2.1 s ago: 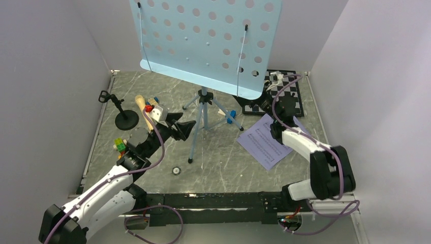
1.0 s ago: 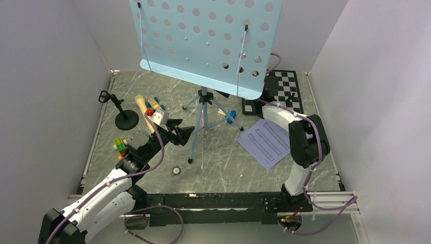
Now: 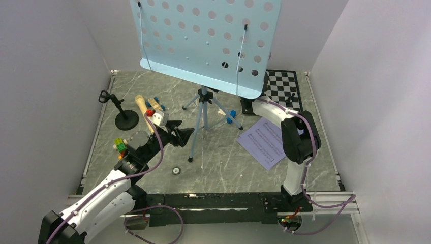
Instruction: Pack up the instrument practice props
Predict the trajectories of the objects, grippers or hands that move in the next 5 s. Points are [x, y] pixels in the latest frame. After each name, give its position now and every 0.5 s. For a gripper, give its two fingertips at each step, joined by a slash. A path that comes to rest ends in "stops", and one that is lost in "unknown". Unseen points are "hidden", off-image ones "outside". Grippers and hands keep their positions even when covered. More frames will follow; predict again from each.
light blue music stand: [205, 61] [209, 64] [213, 67] [220, 71] [227, 74] [232, 74] [230, 67] [224, 66] [222, 67] stops
robot's left gripper: [182, 121]/[193, 128] [178, 119]/[193, 127] [181, 110]/[196, 120] [194, 107]/[204, 121] [210, 98]/[219, 116] [215, 99]/[222, 116] [219, 99]/[223, 109] [217, 98]/[221, 108] [212, 102]/[220, 117] [214, 104]/[222, 119] [220, 110]/[223, 118]
robot's right gripper: [197, 81]/[197, 75] [198, 81]/[198, 78] [203, 86]/[203, 83] [208, 89]/[208, 86] [213, 92]/[213, 88] [215, 91]/[215, 87] [216, 87]/[216, 84] [212, 89]/[212, 85] [210, 92]/[209, 88] stops

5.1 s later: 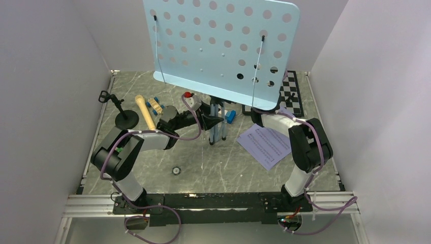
light blue music stand: [220, 66] [218, 63] [205, 67] [195, 69] [201, 71] [207, 80] [207, 100] [208, 109] [211, 117] [216, 121] [216, 123]
robot's left gripper: [220, 110]/[223, 118] [214, 114]/[218, 121] [207, 120]/[211, 128] [203, 112]/[211, 127] [204, 115]/[209, 123] [204, 122]/[210, 127] [201, 136]/[208, 138] [204, 138]/[210, 139] [205, 140]/[212, 140] stops
robot's right gripper: [209, 92]/[209, 88] [205, 91]/[204, 88] [196, 97]/[195, 94] [189, 102]/[188, 100] [192, 103]/[191, 101] [196, 102]/[195, 102] [197, 114]/[197, 116] [200, 116]/[200, 118] [203, 119]/[204, 121] [208, 122]/[208, 125] [215, 119]/[215, 124]

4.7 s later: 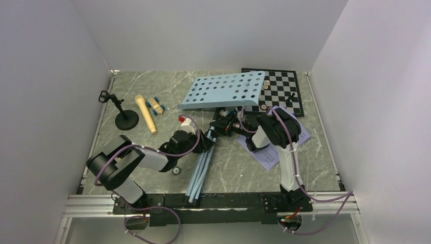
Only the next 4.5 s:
light blue music stand: [218, 121] [216, 123] [212, 124] [210, 123] [207, 120] [195, 117] stops
robot's left gripper: [207, 142]/[214, 142] [203, 142]/[210, 142] [201, 142]/[208, 142] [200, 141]/[207, 141] [198, 135]/[205, 134] [189, 132]/[197, 131] [187, 126]/[199, 124] [183, 122]/[199, 122] [151, 134]/[171, 132] [145, 144]/[165, 140]
robot's right gripper: [210, 123]/[210, 126] [219, 118]/[218, 125] [223, 121]/[223, 130] [225, 127]/[228, 132] [228, 132]/[237, 132] [235, 136]/[245, 135] [237, 137]/[248, 135] [238, 138]/[250, 135] [245, 135]/[259, 133] [246, 134]/[261, 133]

